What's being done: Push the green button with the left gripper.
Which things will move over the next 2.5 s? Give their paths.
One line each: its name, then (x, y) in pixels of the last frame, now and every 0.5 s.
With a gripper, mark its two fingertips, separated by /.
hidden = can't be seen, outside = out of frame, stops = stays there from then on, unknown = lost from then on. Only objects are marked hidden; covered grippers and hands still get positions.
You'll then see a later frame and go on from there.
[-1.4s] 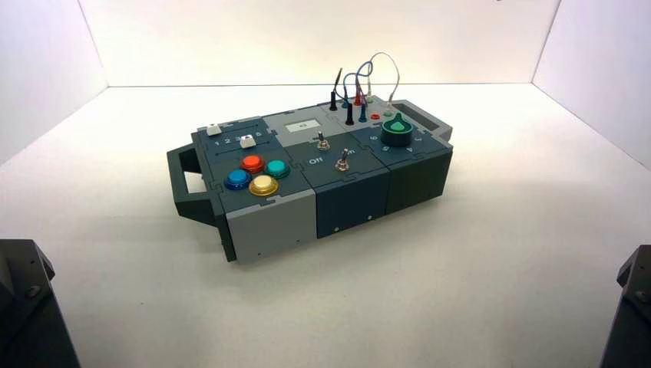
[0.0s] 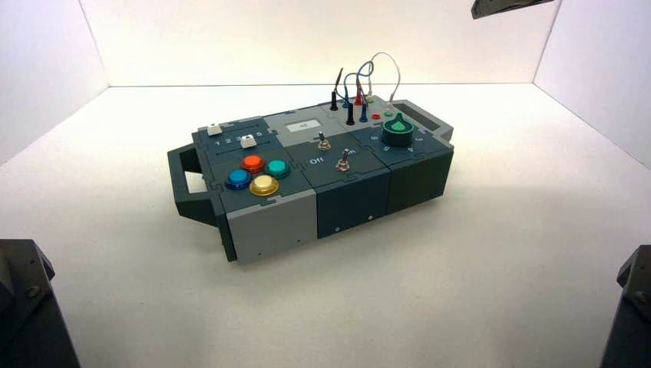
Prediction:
left gripper: outside (192, 64)/(195, 59) (217, 86)/(221, 82) (242, 114)/(247, 110) (257, 136)/(262, 133) (273, 158)/(277, 156)
right gripper: (474, 19)/(472, 13) (470, 28)/(467, 22) stops

